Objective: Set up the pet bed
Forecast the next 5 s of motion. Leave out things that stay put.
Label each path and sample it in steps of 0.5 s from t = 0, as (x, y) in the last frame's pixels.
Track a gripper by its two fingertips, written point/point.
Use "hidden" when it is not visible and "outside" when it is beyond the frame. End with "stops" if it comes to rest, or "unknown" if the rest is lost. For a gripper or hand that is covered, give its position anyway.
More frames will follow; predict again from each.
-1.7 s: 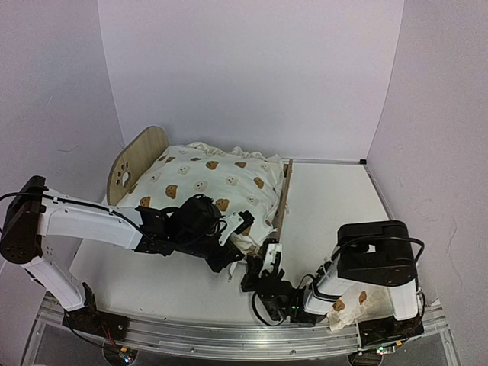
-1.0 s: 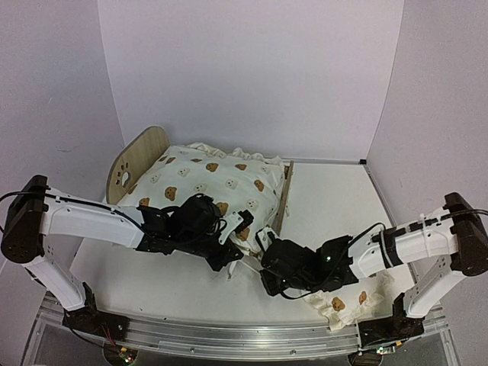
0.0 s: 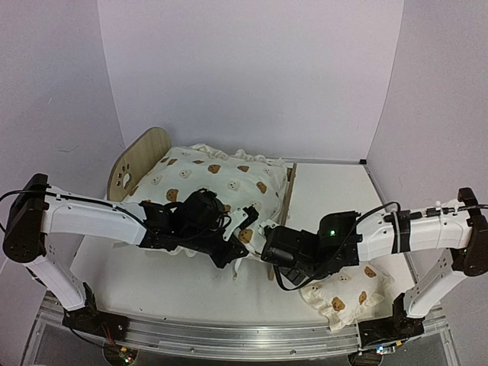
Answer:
robot's left gripper: (245, 252)/(246, 252) (247, 257)/(247, 258) (243, 263)/(244, 264) (235, 254)/(236, 255) (233, 252)/(234, 252) (233, 249)/(234, 250) (234, 245)/(235, 246) (237, 242)/(237, 243) (239, 251)/(239, 251) (243, 269)/(244, 270) (239, 269)/(240, 270)
robot's right gripper: (287, 261)/(297, 250) (282, 285)/(304, 279) (236, 295)/(254, 288) (234, 287)/(243, 277) (225, 276)/(234, 267) (222, 264)/(232, 257) (230, 261)/(231, 261) (244, 305)/(245, 305) (271, 291)/(272, 289) (272, 300)/(282, 292) (257, 292)/(273, 286)

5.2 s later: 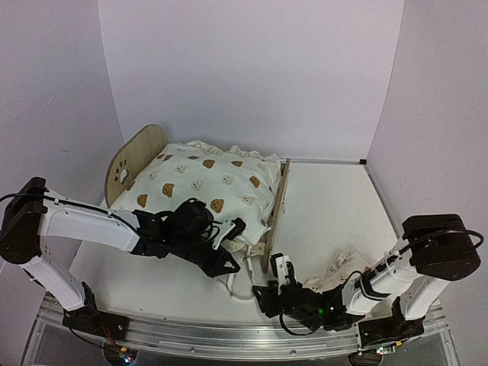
robot's left gripper: (238, 270)/(239, 270) (239, 271)/(239, 272) (242, 277)/(243, 277) (232, 270)/(246, 277) (242, 252)/(252, 253) (249, 249)/(251, 249) (250, 247)/(251, 247) (249, 249)/(249, 249) (248, 250)/(250, 251) (220, 249)/(225, 247) (225, 248)/(231, 241)
robot's right gripper: (253, 288)/(268, 283) (253, 286)/(257, 285) (263, 271)/(263, 271) (267, 275)/(267, 275) (265, 279)/(265, 278) (264, 277)/(264, 277) (263, 252)/(264, 251) (254, 248)/(254, 248) (242, 247)/(243, 246) (238, 247)/(238, 247) (237, 249)/(237, 249)

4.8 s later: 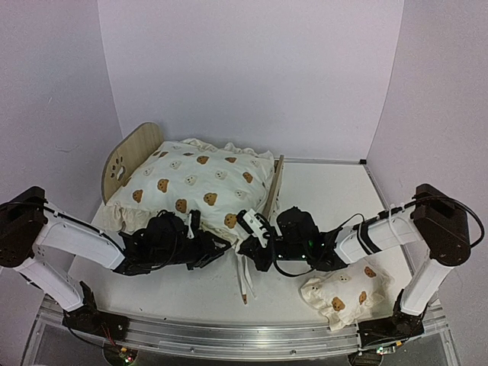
robot's left gripper: (223, 251)/(230, 245) (233, 248)/(237, 240) (228, 250)/(231, 242) (224, 257)/(228, 249) (229, 250)/(232, 241) (237, 246)/(239, 239) (229, 250)/(236, 240) (228, 238)/(231, 239) (236, 245)/(237, 247) (229, 232)/(230, 234) (237, 239)/(238, 240)
robot's right gripper: (237, 249)/(237, 248) (237, 249)/(237, 249) (237, 248)/(237, 248) (237, 248)/(237, 248) (236, 249)/(237, 249) (237, 249)/(237, 248) (249, 236)/(250, 236) (248, 236)/(248, 236) (245, 240)/(245, 239) stops

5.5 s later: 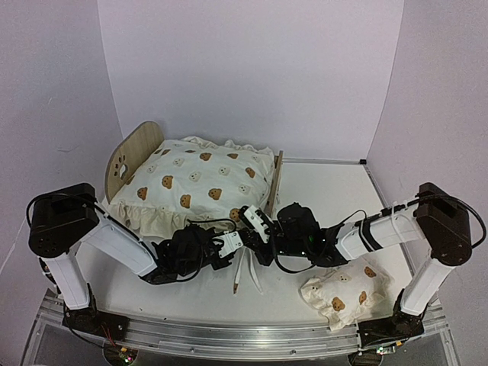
robot's left gripper: (238, 235)/(241, 241) (241, 239)/(242, 242) (238, 235)/(238, 236) (236, 241)/(236, 241) (238, 246)/(239, 246) (224, 254)/(224, 254) (227, 261)/(232, 257) (227, 240)/(233, 247) (236, 230)/(239, 237) (241, 232)/(243, 236) (233, 236)/(233, 236)
robot's right gripper: (241, 242)/(242, 241) (241, 242)/(241, 242) (247, 246)/(255, 241) (244, 261)/(260, 256) (235, 260)/(249, 257) (251, 251)/(252, 251) (255, 250)/(255, 250) (251, 253)/(251, 253) (250, 254)/(251, 254) (250, 254)/(250, 254) (257, 256)/(257, 256)

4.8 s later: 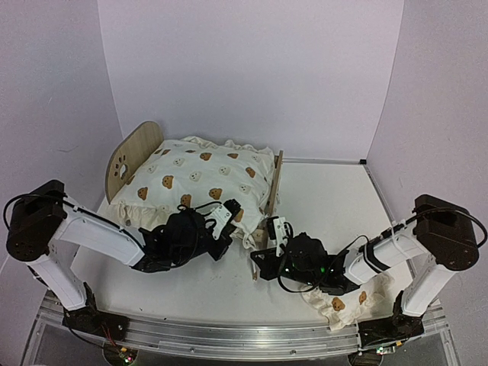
robot's left gripper: (235, 228)/(235, 229) (207, 255)/(208, 255) (223, 262)/(236, 261) (234, 248)/(249, 248) (242, 246)/(250, 246) (232, 254)/(233, 254) (246, 191)/(247, 191) (257, 169)/(258, 170) (270, 159)/(271, 160) (283, 187)/(284, 188) (294, 241)/(296, 246)
robot's right gripper: (252, 255)/(252, 255) (262, 252)/(262, 252) (264, 254)/(264, 254) (261, 253)/(262, 253) (260, 252)/(260, 252) (268, 254)/(269, 254) (261, 255)/(261, 255) (260, 257)/(261, 257) (256, 258)/(257, 258) (256, 261)/(257, 261) (268, 273)/(282, 273)

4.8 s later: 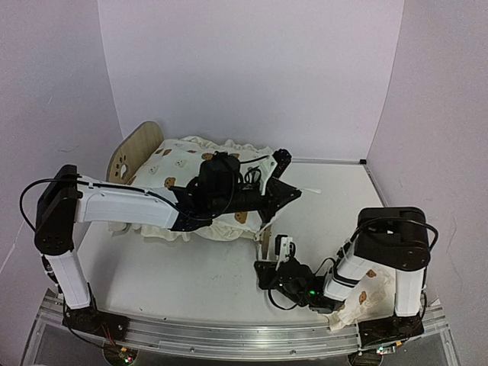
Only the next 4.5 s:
robot's left gripper: (299, 194)/(300, 194) (247, 284)/(258, 305) (222, 239)/(237, 237) (224, 232)/(234, 227) (223, 243)/(236, 237) (225, 242)/(235, 234) (231, 231)/(235, 227) (233, 237)/(234, 237) (226, 243)/(226, 243) (224, 246)/(225, 246)
robot's right gripper: (256, 264)/(259, 264) (285, 266)/(309, 262) (270, 232)/(299, 224) (261, 224)/(283, 219) (259, 216)/(274, 215) (262, 215)/(273, 215) (263, 214)/(273, 214) (266, 212)/(272, 212) (269, 208)/(274, 209) (269, 205)/(274, 206)

